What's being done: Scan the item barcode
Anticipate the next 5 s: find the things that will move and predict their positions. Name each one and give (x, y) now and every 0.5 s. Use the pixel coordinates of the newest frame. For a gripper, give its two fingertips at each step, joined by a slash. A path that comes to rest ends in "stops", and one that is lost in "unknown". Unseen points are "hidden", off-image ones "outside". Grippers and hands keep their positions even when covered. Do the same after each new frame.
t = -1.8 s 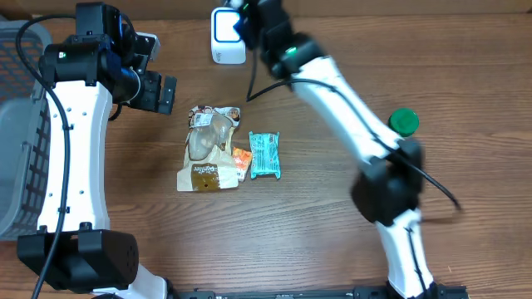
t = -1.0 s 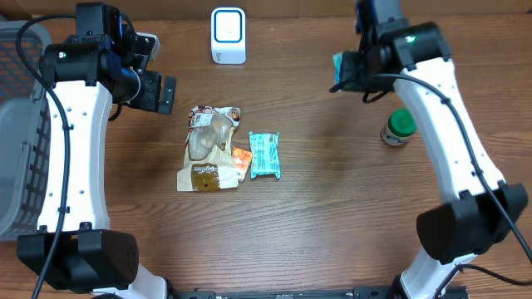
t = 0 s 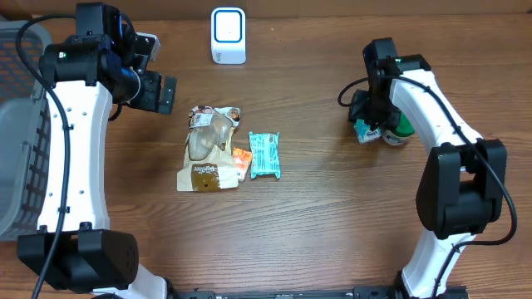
teal wipes packet: (265, 154) (265, 154) (265, 154) (265, 153) (263, 151) (272, 153) (272, 153) (271, 151) (271, 149) (270, 148) (282, 140)
small orange pack: (239, 164) (239, 164) (239, 164) (240, 164) (240, 164) (241, 169) (241, 169) (241, 171) (241, 172) stops
robot's right gripper: (356, 122)/(380, 126) (319, 113)/(342, 118) (269, 146)/(274, 146) (247, 168)/(249, 168) (270, 164)/(272, 164) (288, 152)/(293, 153) (267, 154)/(272, 155) (293, 155)/(301, 157) (281, 159)/(298, 165) (281, 150)/(285, 151) (295, 141)/(295, 141)

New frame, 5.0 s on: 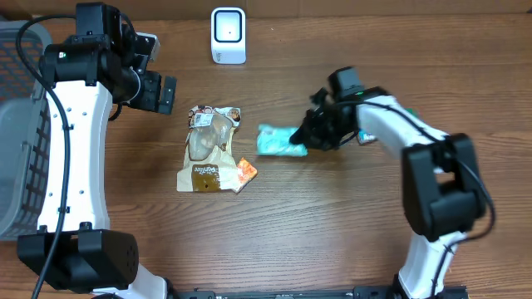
teal wipes packet: (282, 140) (299, 112) (293, 84) (269, 20) hidden hidden (235, 13) (233, 15) hidden hidden hidden
robot's right gripper: (295, 141)/(295, 141) (315, 115)/(315, 115) (308, 84)/(308, 84) (274, 4)/(274, 4) (248, 1)/(248, 1) (248, 8)/(248, 8) (242, 10)/(242, 10) (238, 13)/(238, 13) outside outside outside

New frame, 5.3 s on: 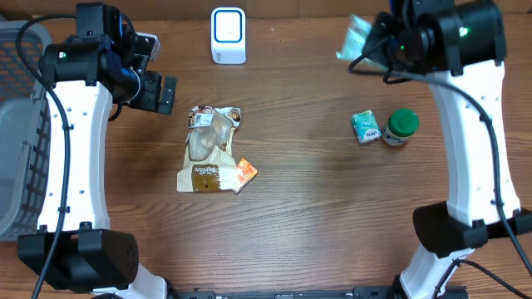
teal wipes packet: (366, 43) (359, 86) (355, 109) (349, 117) (342, 118) stops
small orange pack: (241, 175) (241, 175) (241, 175) (241, 175) (241, 175) (240, 176) (239, 177) (239, 177) (257, 159) (271, 146) (281, 139)
robot's right gripper: (386, 54)/(386, 54) (373, 92)/(374, 92) (367, 102)/(385, 116) (320, 91)/(340, 98) (252, 144)/(266, 140) (244, 168)/(249, 165) (247, 165)/(247, 165) (241, 170)/(253, 164) (256, 163)/(256, 163) (286, 141)/(300, 146) (288, 118)/(304, 116)

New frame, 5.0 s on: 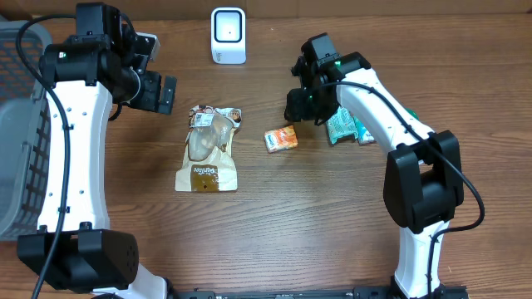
small orange pack: (281, 139) (281, 140) (280, 143) (281, 144) (279, 146) (278, 147) (288, 95) (292, 74) (287, 57) (281, 37) (258, 26)
robot's right gripper: (288, 118)/(304, 116) (290, 119)/(294, 118) (301, 143)/(302, 143) (292, 135)/(304, 136) (290, 150)/(298, 150) (292, 152)/(292, 152) (303, 101)/(303, 101) (304, 91)/(304, 91) (301, 105)/(301, 105) (295, 46)/(295, 46) (250, 4)/(250, 4)

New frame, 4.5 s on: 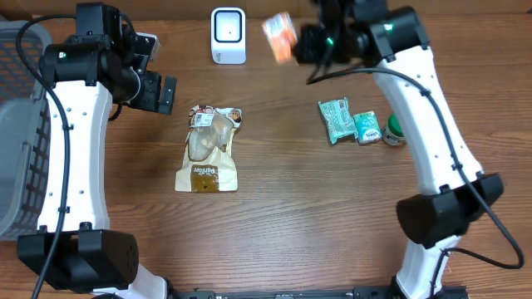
small orange pack: (281, 37) (258, 26) (239, 17) hidden hidden hidden hidden (337, 105) (343, 116) (343, 115) hidden
robot's right gripper: (295, 46)/(295, 46) (250, 4)/(250, 4) (249, 28)/(249, 28) (248, 28)/(248, 28) (242, 36)/(242, 36) (264, 33)/(264, 32) (331, 78)/(331, 78) (352, 120)/(352, 120) (349, 126)/(361, 130) (333, 104)/(347, 109) (272, 127)/(295, 129)

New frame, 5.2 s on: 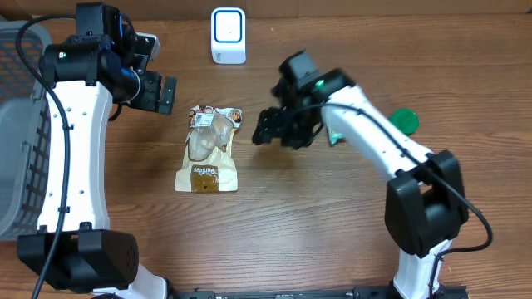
beige and brown snack pouch: (209, 149) (209, 149) (209, 149) (208, 149) (208, 148) (220, 149) (238, 154) stops
robot's left gripper: (129, 93)/(173, 100) (129, 93)/(173, 100) (129, 93)/(173, 100) (129, 93)/(173, 100) (129, 93)/(173, 100) (129, 93)/(173, 99) (140, 96)/(183, 95) (177, 107)/(177, 107) (211, 141)/(211, 141) (222, 132)/(222, 132) (228, 146)/(228, 146)
robot's right gripper: (255, 144)/(279, 146) (223, 175)/(246, 177) (218, 171)/(235, 174) (221, 174)/(231, 175) (226, 175)/(229, 175) (237, 180)/(237, 180) (258, 182)/(266, 183) (276, 162)/(290, 165) (282, 154)/(294, 157) stops

